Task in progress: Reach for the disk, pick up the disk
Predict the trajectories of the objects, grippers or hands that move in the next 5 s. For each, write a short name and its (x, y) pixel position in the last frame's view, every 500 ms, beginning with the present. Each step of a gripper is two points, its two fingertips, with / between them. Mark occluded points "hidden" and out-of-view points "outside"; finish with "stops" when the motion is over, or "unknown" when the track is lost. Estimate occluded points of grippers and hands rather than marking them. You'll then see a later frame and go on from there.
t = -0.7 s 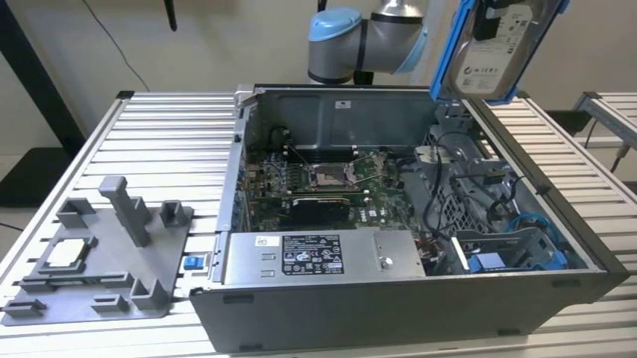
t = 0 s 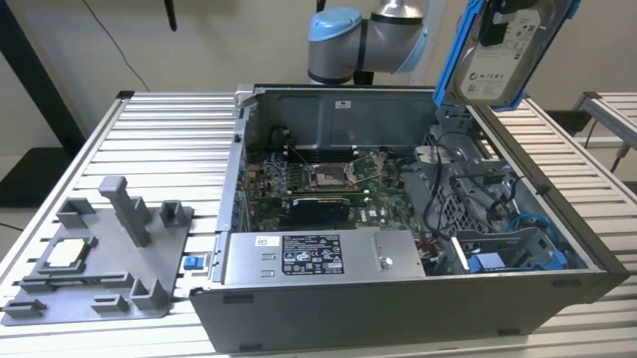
hard disk in blue caddy: (506, 45) (511, 50) (517, 55) (523, 60) (529, 65) (535, 70) (543, 77) (551, 83) (557, 88) (564, 95) (568, 109)
gripper: (484, 42)/(484, 42) (489, 46)/(489, 46) (494, 50)/(494, 50) (500, 55)/(500, 55) (506, 60)/(506, 60) (513, 65)/(513, 65) (520, 71)/(520, 71) (527, 77)/(527, 77) (535, 83)/(535, 83) (542, 90)/(542, 90) (547, 103)/(547, 103)

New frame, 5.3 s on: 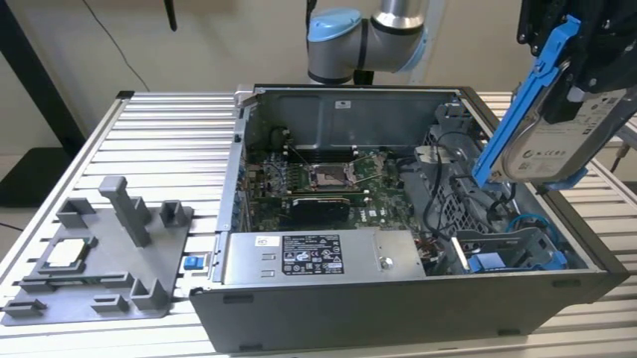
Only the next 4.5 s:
hard disk in blue caddy: (570, 116) (573, 131) (575, 139) (576, 142) (576, 144) (574, 150) (574, 161) (575, 173) (576, 182) (575, 189)
gripper: (549, 112)/(549, 112) (552, 126)/(552, 126) (554, 137)/(554, 137) (555, 139)/(555, 139) (554, 140)/(554, 140) (555, 147)/(555, 147) (554, 157)/(554, 157) (555, 171)/(555, 171) (556, 181)/(556, 181) (554, 185)/(554, 185)

